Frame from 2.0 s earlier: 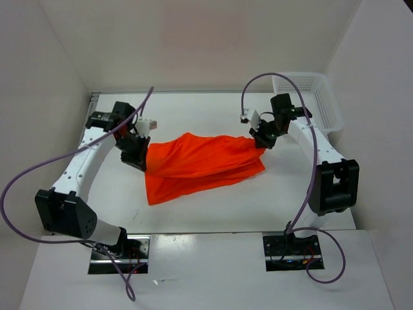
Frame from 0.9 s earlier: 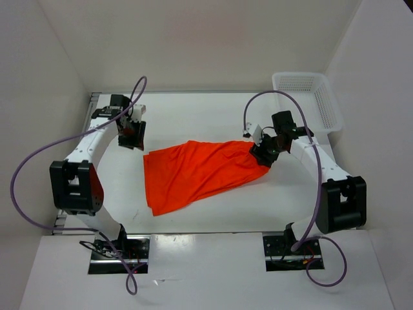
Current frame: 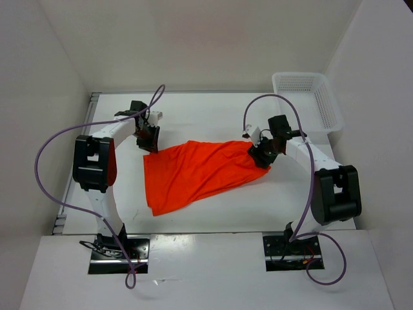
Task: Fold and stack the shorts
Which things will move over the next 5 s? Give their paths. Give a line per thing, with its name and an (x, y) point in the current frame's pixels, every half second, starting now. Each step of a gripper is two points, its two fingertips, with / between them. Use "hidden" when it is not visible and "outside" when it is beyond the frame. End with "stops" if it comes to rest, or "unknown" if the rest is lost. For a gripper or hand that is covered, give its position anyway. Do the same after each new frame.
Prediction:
orange shorts: (197, 172) (197, 172) (197, 172) (196, 171) (197, 172) (197, 172) (197, 169) (194, 150) stops
robot's left gripper: (153, 152)/(157, 152) (150, 152)/(157, 152) (155, 154)/(155, 154) (144, 149)/(144, 149) (140, 140)/(150, 142) (154, 193)/(163, 201) (144, 193)/(154, 200) (136, 168)/(147, 172) (138, 173)/(148, 177) (139, 177)/(141, 178) (138, 177)/(138, 177)
robot's right gripper: (256, 166)/(262, 157) (257, 170)/(263, 162) (262, 169)/(262, 169) (264, 173)/(264, 173) (257, 163)/(265, 151) (244, 163)/(247, 155) (240, 178)/(241, 177) (236, 153)/(237, 150) (213, 163)/(214, 158) (211, 173)/(211, 169) (211, 169)/(211, 169)

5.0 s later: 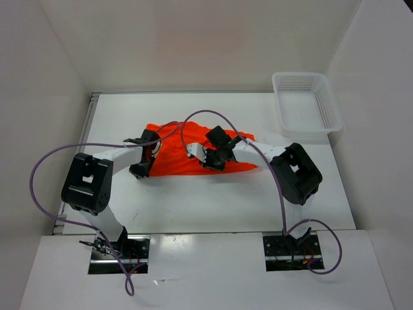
robot's left gripper: (138, 177)/(138, 177) (133, 178)/(133, 178) (132, 177)/(132, 177) (138, 141)/(147, 142) (142, 144)/(152, 145) (151, 144)/(151, 144) (140, 147)/(147, 147) (142, 120)/(148, 121) (148, 130)/(154, 130) (143, 129)/(143, 129) (141, 129)/(149, 129)
robot's right gripper: (211, 169)/(211, 169) (212, 171)/(212, 171) (216, 185)/(215, 176) (228, 123)/(239, 116) (239, 137)/(251, 132) (246, 140)/(246, 140) (237, 139)/(248, 137) (238, 137)/(251, 133) (241, 161)/(253, 156) (247, 159)/(247, 159) (240, 162)/(254, 158)

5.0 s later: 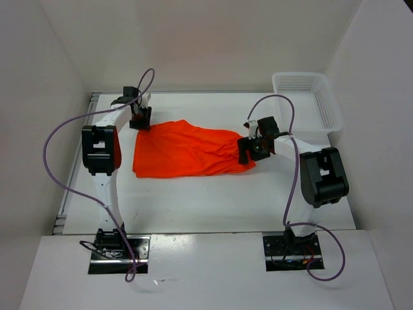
orange shorts: (188, 150) (187, 150) (185, 150) (190, 148) (201, 143) (229, 134) (229, 133) (218, 136) (207, 138) (185, 135) (183, 135)
robot's left gripper: (141, 129)/(149, 130) (131, 124)/(142, 125) (139, 130)/(150, 132) (198, 139)/(207, 144) (211, 141)/(220, 147) (183, 126)/(194, 131) (190, 138)/(200, 142) (186, 139)/(188, 140) (185, 139)/(185, 139) (160, 130)/(169, 132) (153, 108)/(170, 111)
robot's right gripper: (239, 162)/(254, 158) (238, 163)/(249, 163) (239, 162)/(241, 162) (242, 153)/(244, 152) (251, 136)/(253, 136) (271, 122)/(273, 121) (261, 117)/(263, 115) (222, 128)/(224, 127) (201, 131)/(202, 129) (166, 149)/(172, 136) (200, 149)/(206, 139)

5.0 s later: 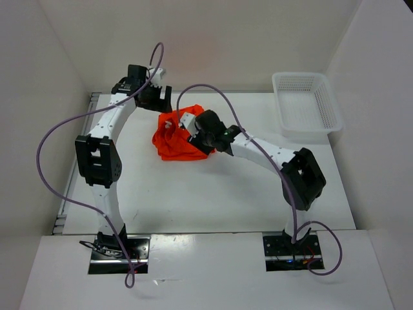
robot's left gripper: (155, 107)/(171, 111) (167, 129)/(182, 132) (174, 138)/(174, 138) (159, 132)/(160, 132) (151, 138)/(165, 138) (151, 115)/(166, 116) (161, 130)/(164, 130) (162, 114)/(163, 114) (156, 120)/(159, 120) (145, 115)/(159, 115) (149, 137)/(164, 137)
robot's right gripper: (202, 147)/(207, 137) (204, 147)/(210, 139) (211, 152)/(212, 150) (211, 144)/(211, 144) (213, 152)/(216, 147) (203, 149)/(207, 141) (195, 154)/(198, 147) (199, 149)/(199, 149) (198, 146)/(200, 141) (200, 135)/(203, 131) (208, 137)/(216, 132)

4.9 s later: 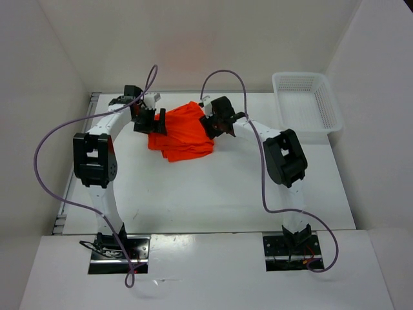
orange shorts: (182, 133) (182, 134) (186, 145) (188, 154) stops
robot's left gripper: (150, 133)/(166, 134) (157, 140)/(162, 140) (159, 154)/(159, 154) (155, 158)/(160, 158) (154, 161)/(163, 161) (160, 161)/(160, 161) (160, 163)/(160, 163) (159, 165)/(159, 165) (156, 171)/(156, 171) (150, 168)/(162, 166) (146, 135)/(162, 136)
robot's right gripper: (207, 135)/(214, 130) (205, 147)/(210, 144) (212, 162)/(212, 162) (210, 139)/(217, 133) (210, 130)/(213, 128) (202, 131)/(205, 126) (204, 134)/(208, 128) (207, 132)/(207, 132) (206, 117)/(206, 117) (202, 120)/(211, 114) (219, 115)/(231, 107)

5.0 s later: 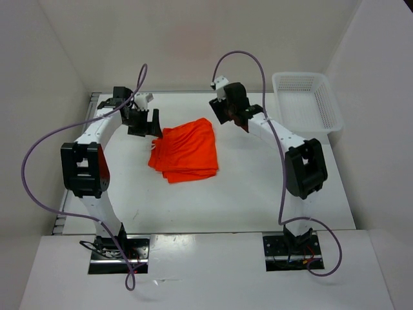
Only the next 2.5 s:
robot's left gripper: (146, 135)/(162, 136) (155, 134)/(170, 136) (164, 140)/(166, 140) (156, 132)/(170, 134) (91, 98)/(113, 97) (78, 119)/(101, 116)
robot's right gripper: (219, 115)/(231, 107) (255, 122)/(270, 114) (260, 132)/(275, 122) (261, 133)/(276, 123) (267, 127)/(286, 118) (268, 132)/(286, 123)

